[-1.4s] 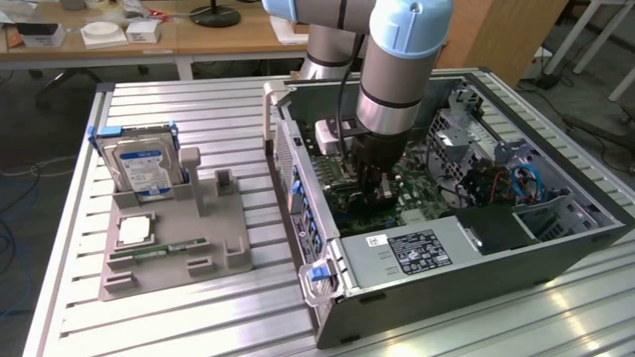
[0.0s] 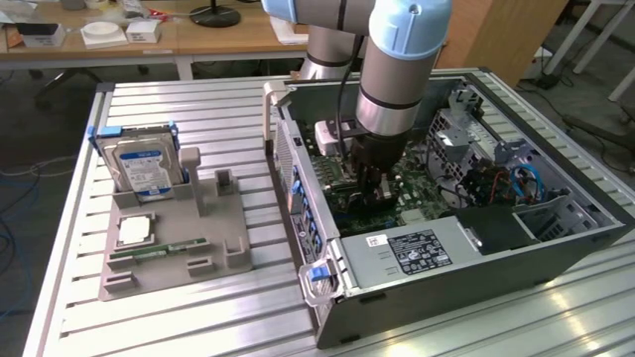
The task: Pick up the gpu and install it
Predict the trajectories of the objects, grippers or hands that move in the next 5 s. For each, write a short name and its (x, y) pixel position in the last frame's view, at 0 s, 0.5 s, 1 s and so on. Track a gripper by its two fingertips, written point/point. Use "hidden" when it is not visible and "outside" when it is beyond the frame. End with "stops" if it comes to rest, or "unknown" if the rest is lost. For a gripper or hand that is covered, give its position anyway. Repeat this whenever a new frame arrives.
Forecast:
gripper: (359, 201)/(362, 208) (359, 201)/(362, 208) (359, 201)/(362, 208) (359, 200)/(362, 209) (359, 198)/(363, 209) (360, 195)/(364, 205) (361, 191)/(365, 202) (361, 189)/(365, 200) (362, 186)/(366, 197) (363, 189)/(365, 194) (364, 191)/(364, 191)

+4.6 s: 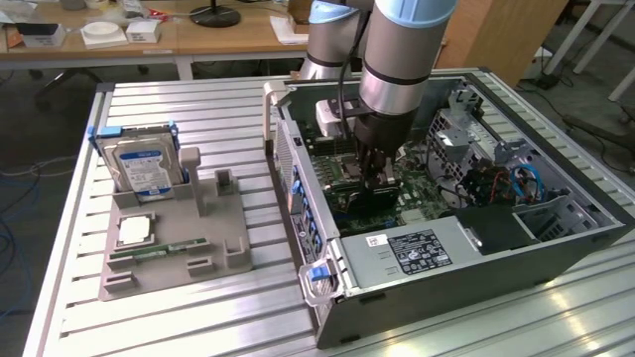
gripper: (364, 190)/(365, 193) (364, 191)/(364, 191) (364, 191)/(364, 191) (364, 191)/(364, 191) (363, 192)/(363, 192) (357, 193)/(357, 193) (351, 194)/(351, 194) (341, 196)/(341, 196) (339, 196)/(339, 196) (333, 197)/(333, 197) (332, 198)/(332, 199)

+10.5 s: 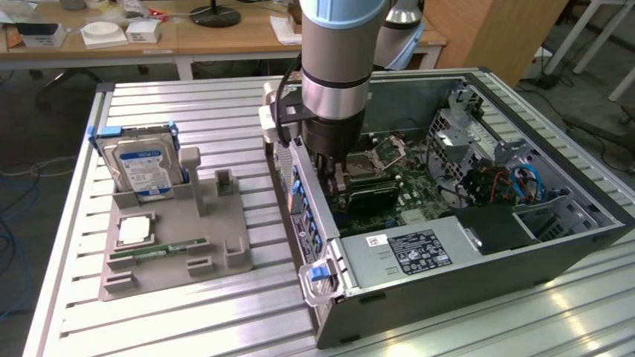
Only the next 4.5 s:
gripper: (325, 198)/(325, 198) (325, 199)/(325, 199) (325, 199)/(325, 199) (326, 196)/(326, 196) (327, 191)/(327, 191) (328, 185)/(328, 185) (329, 181)/(329, 181) stops

